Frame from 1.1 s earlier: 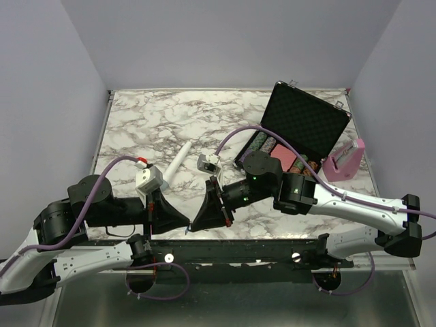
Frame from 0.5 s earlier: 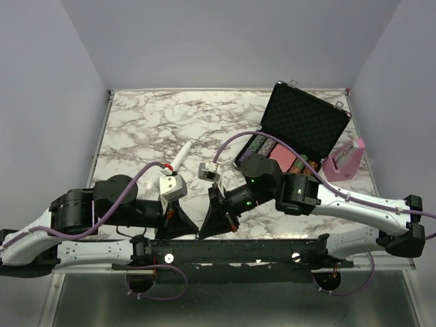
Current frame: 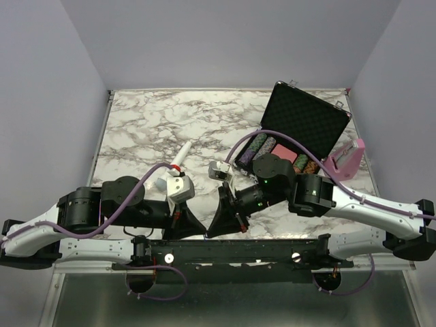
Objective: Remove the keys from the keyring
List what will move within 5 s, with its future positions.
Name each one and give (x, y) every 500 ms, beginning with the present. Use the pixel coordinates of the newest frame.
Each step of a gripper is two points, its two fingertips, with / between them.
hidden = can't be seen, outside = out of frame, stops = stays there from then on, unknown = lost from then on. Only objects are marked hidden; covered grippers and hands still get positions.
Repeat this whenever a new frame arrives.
blue key tag: (205, 237) (204, 241) (201, 240) (198, 224) (194, 208) stops
robot's left gripper: (206, 233)/(206, 233) (204, 241)/(204, 241) (202, 233)/(202, 233) (201, 213)/(201, 213) (192, 200)/(192, 200) (191, 196)/(191, 196) (179, 190)/(202, 195) (160, 191)/(183, 194) (153, 192)/(176, 194) stops
robot's right gripper: (207, 231)/(207, 231) (210, 216)/(210, 216) (214, 208)/(214, 208) (227, 187)/(227, 187) (233, 186)/(233, 186) (233, 192)/(233, 192) (232, 193)/(232, 193) (227, 197)/(227, 197) (213, 190)/(213, 190) (212, 186)/(212, 186) (210, 187)/(216, 186)

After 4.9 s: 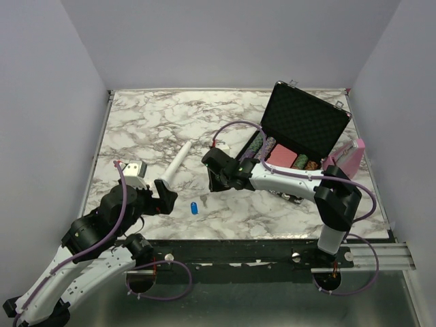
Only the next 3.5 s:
robot's right gripper: (210, 187)/(216, 186) (207, 187)/(223, 184) (214, 181)/(236, 178) (233, 167)/(256, 165) (260, 160)/(284, 164) (259, 163)/(283, 168) (257, 188)/(278, 191) (258, 191)/(278, 194)

